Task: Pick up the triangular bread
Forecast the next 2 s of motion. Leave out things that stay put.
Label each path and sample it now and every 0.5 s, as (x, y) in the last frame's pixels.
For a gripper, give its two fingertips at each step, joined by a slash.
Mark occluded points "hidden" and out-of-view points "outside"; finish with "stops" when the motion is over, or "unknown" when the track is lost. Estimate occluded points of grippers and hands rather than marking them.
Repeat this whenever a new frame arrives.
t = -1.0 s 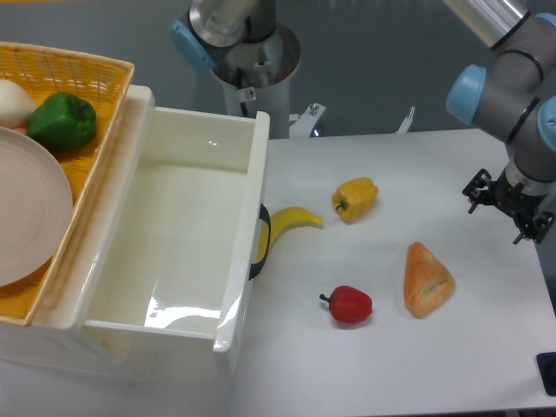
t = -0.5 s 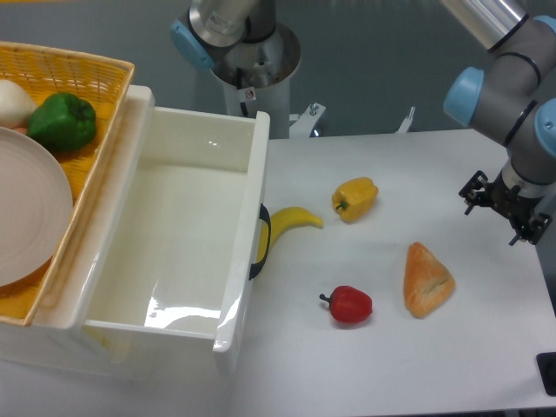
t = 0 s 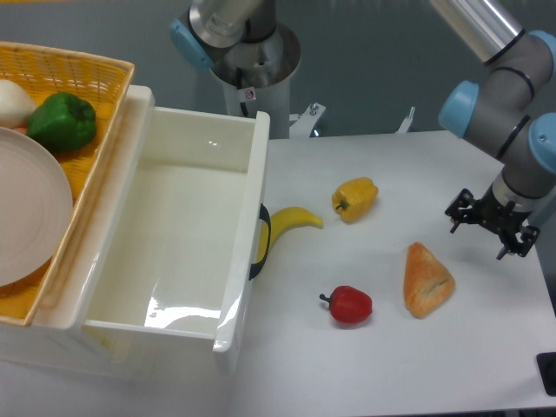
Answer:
triangular bread: (427, 281) (427, 281) (427, 281) (434, 281) (441, 281)
black robot gripper: (452, 232)/(498, 258) (431, 246)/(475, 266) (411, 261)/(452, 275) (425, 263)/(452, 273) (439, 266)/(452, 272)

